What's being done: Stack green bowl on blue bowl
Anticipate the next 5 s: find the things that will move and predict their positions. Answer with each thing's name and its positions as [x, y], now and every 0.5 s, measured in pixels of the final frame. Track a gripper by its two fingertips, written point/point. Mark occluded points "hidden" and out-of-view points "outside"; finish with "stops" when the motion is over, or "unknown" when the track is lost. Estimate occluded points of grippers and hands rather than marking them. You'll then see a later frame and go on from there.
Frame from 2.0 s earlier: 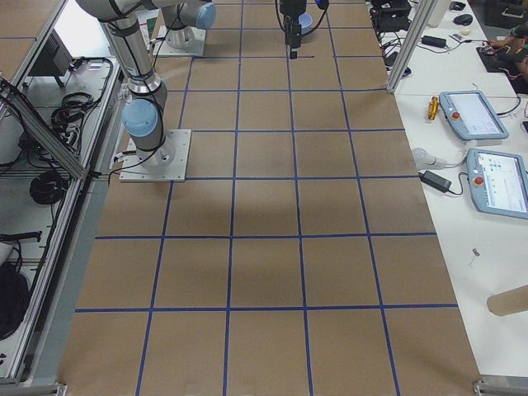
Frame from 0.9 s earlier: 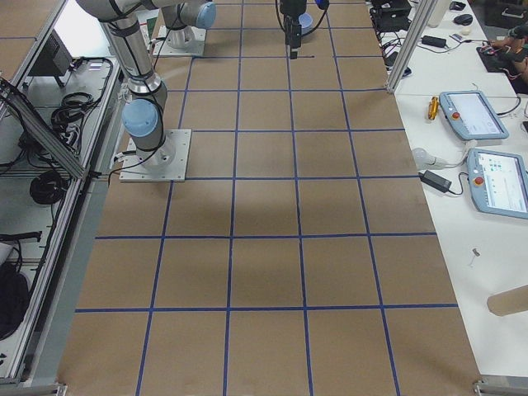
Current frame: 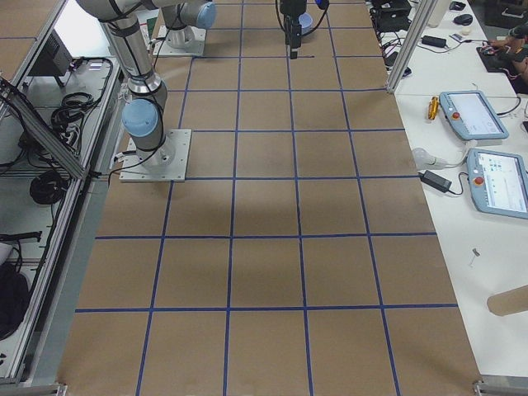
robot's left gripper: outside outside outside outside outside outside outside outside outside [287, 5]/[286, 5] [284, 11]/[283, 11]

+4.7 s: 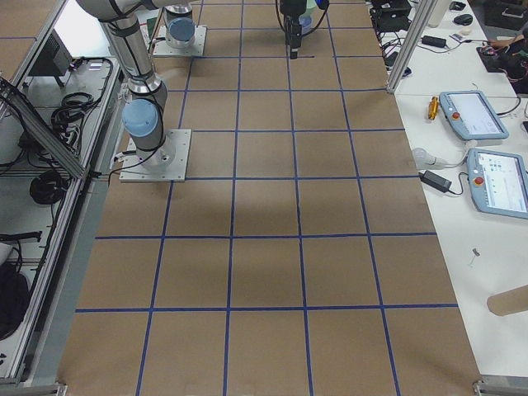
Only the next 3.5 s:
green bowl: [306, 8] [305, 12] [304, 16] stops
robot's left gripper: [286, 8]/[285, 8] [282, 12]/[281, 12] [284, 13]/[278, 13] [290, 2]/[274, 4] outside outside outside outside

